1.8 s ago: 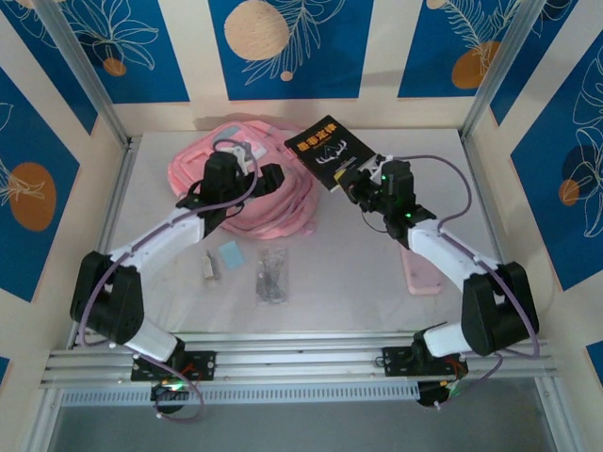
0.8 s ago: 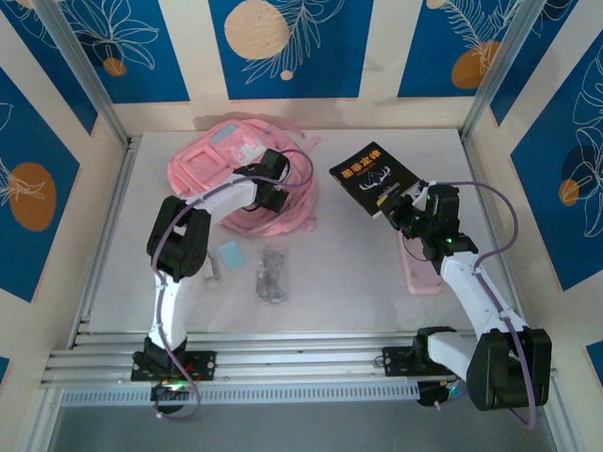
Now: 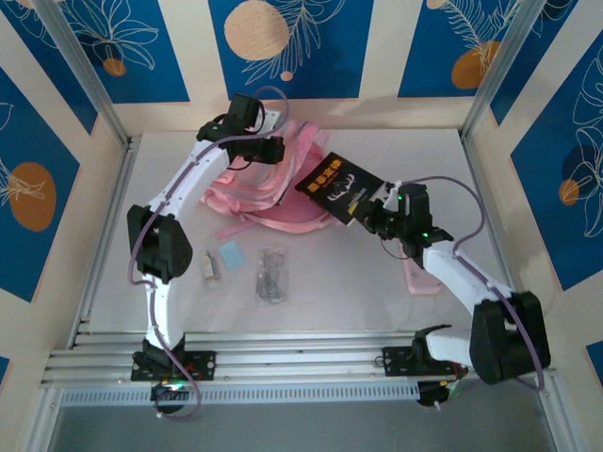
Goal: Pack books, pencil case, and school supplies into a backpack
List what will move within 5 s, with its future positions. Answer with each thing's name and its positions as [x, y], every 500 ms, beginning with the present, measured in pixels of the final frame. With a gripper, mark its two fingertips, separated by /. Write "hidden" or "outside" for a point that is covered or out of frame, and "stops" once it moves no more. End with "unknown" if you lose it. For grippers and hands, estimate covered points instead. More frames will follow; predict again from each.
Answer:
pink backpack: [269, 179] [275, 181] [281, 180] [275, 178] [272, 178] [272, 177] [279, 176] [291, 177] [294, 177] [300, 176] [318, 173]
robot's left gripper: [282, 152]/[283, 152] [294, 156]/[295, 156] [298, 159]/[298, 159] [285, 167]/[305, 160] [233, 216]/[251, 204] [234, 215]/[241, 209] [249, 200]/[249, 200] [265, 207]/[265, 207] [264, 204]/[264, 203] [268, 197]/[268, 197] [268, 165]/[275, 159]
robot's right gripper: [360, 204]/[361, 206] [293, 183]/[294, 184] [293, 186]/[301, 195] [341, 179]/[353, 190] [318, 196]/[334, 204] [304, 204]/[320, 211] [273, 230]/[288, 228] [272, 221]/[288, 220] [283, 217]/[284, 217] [325, 233]/[325, 233] [320, 231]/[321, 231]

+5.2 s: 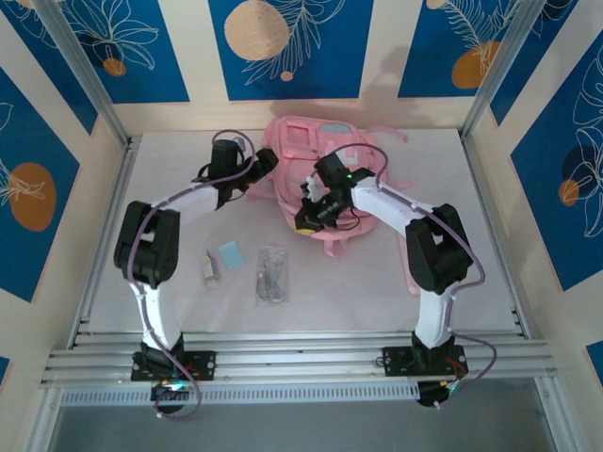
pink backpack: [326, 176] [323, 176] [325, 182] [325, 176] [314, 169] [318, 174] [323, 180] [323, 180] [320, 175] [318, 172] [313, 174]
robot's left gripper: [258, 172]/[276, 157] [273, 197]/[286, 181] [288, 199]/[290, 198] [288, 188]/[289, 187] [252, 181]/[273, 164] [249, 201]/[263, 178] [268, 200]/[268, 200] stops
robot's right gripper: [301, 226]/[301, 226] [287, 220]/[287, 220] [311, 234]/[311, 235] [364, 217]/[364, 217] [308, 202]/[309, 202] [279, 207]/[280, 207] [303, 233]/[303, 233] [368, 225]/[368, 225] [387, 207]/[388, 207] [393, 197]/[393, 196] [389, 196]/[392, 194]

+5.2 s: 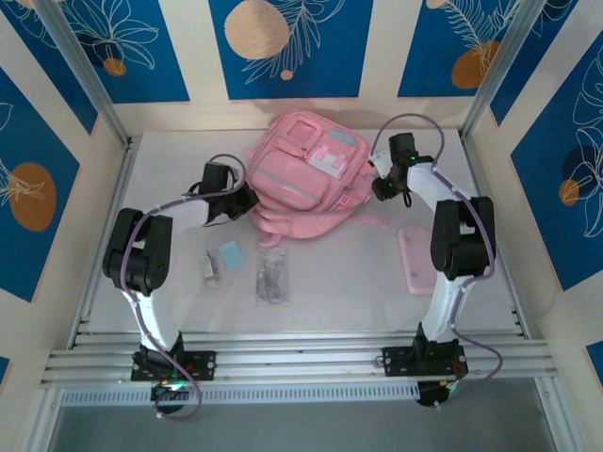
pink backpack: [309, 175] [306, 176] [304, 177] [303, 179] [306, 177] [308, 177] [307, 177] [299, 179] stops
robot's left gripper: [257, 198]/[257, 198] [253, 195]/[253, 194] [255, 194]/[255, 194] [252, 177]/[253, 177] [234, 168]/[256, 163] [283, 203]/[305, 199] [325, 214]/[343, 213] [316, 213]/[331, 214] [305, 216]/[321, 218] [296, 218]/[315, 221] [298, 219]/[311, 221]
robot's right gripper: [388, 189]/[399, 183] [351, 171]/[372, 166] [342, 182]/[353, 183] [333, 199]/[344, 202] [353, 193]/[366, 204] [358, 188]/[368, 198] [355, 196]/[355, 196] [346, 199]/[346, 199] stops

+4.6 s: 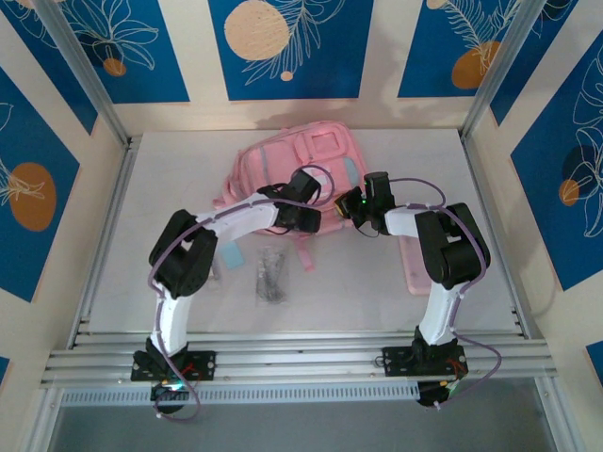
pink backpack: [297, 179] [297, 179] [296, 177] [299, 177] [304, 177] [310, 176] [316, 178] [320, 178] [322, 179] stops
robot's left gripper: [294, 217]/[313, 221] [299, 218]/[311, 220] [303, 212]/[306, 213] [302, 213]/[302, 213] [276, 216]/[276, 216] [297, 201]/[298, 201] [314, 200]/[314, 200] [281, 203]/[281, 204] [274, 198]/[274, 198] [316, 218]/[316, 218] [321, 220]/[321, 220]
robot's right gripper: [343, 200]/[343, 200] [343, 199]/[343, 200] [342, 197]/[342, 197] [345, 197]/[345, 197] [352, 194]/[352, 195] [357, 173]/[363, 185] [326, 187]/[331, 199] [332, 197]/[332, 197] [345, 188]/[346, 188] [366, 178]/[373, 184] [354, 197]/[367, 211]

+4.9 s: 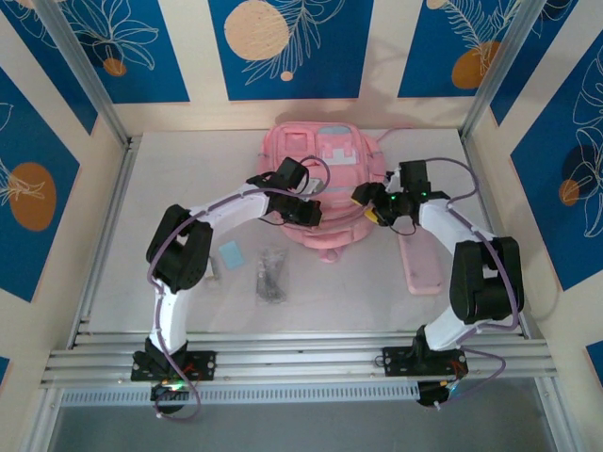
robot's left gripper: [320, 220]/[320, 220] [320, 218]/[320, 218] [315, 220]/[322, 221] [296, 217]/[296, 217] [292, 209]/[292, 210] [320, 199]/[320, 199] [318, 209]/[318, 209] [266, 180]/[271, 180] [246, 187]/[275, 185] [271, 179]/[297, 177] [282, 189]/[308, 188]
robot's right gripper: [360, 196]/[373, 209] [355, 209]/[355, 210] [355, 201]/[355, 201] [358, 197]/[358, 197] [373, 172]/[376, 176] [354, 189]/[365, 205] [347, 189]/[347, 190] [336, 185]/[337, 185] [342, 184]/[369, 199] [420, 228]/[449, 247] [416, 247]/[442, 268]

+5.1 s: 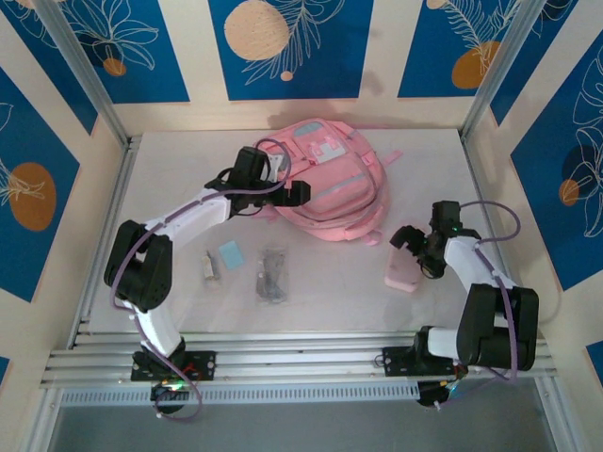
pink pencil case: [407, 258] [400, 254] [393, 250] [393, 251] [392, 252] [399, 245] [406, 237] [413, 229] [405, 222] [361, 194] [327, 183]
robot's left gripper: [284, 191]/[310, 192] [284, 195]/[311, 196] [282, 195]/[311, 203] [283, 193]/[312, 200] [283, 193]/[312, 200] [283, 190]/[312, 199] [311, 183]/[331, 201] [322, 199]/[332, 211] [322, 187]/[322, 188] [311, 155]/[311, 155] [314, 151]/[314, 151]
robot's right gripper: [407, 244]/[433, 265] [389, 241]/[419, 256] [385, 241]/[416, 254] [385, 241]/[415, 254] [385, 242]/[414, 259] [383, 245]/[408, 261] [402, 229]/[425, 247] [409, 224]/[431, 243] [401, 218]/[422, 236] [355, 184]/[373, 202] [327, 170]/[347, 191]

